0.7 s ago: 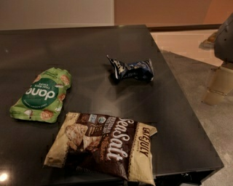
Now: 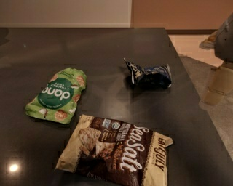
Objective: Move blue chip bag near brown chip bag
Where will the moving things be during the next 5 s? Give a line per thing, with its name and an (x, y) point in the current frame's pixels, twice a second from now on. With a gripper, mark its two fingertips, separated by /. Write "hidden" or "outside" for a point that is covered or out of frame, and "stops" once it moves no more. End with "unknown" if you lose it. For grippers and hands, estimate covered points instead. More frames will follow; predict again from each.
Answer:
robot gripper: (206, 106)/(201, 46) (191, 102)/(187, 47) (176, 97)/(174, 47) (162, 92)/(163, 48) (155, 90)/(158, 50) (151, 89)/(155, 52) (152, 88)/(155, 56) (152, 85)/(154, 61) (154, 80)/(153, 69) (154, 78)/(153, 72) (155, 76)/(154, 72)

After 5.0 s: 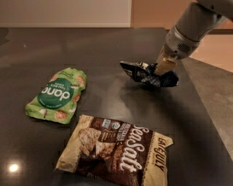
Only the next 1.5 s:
blue chip bag: (151, 75) (149, 81) (147, 89) (144, 97)
robot gripper: (155, 76)/(154, 72) (155, 81)/(153, 76) (154, 88)/(151, 82) (152, 96)/(149, 90)

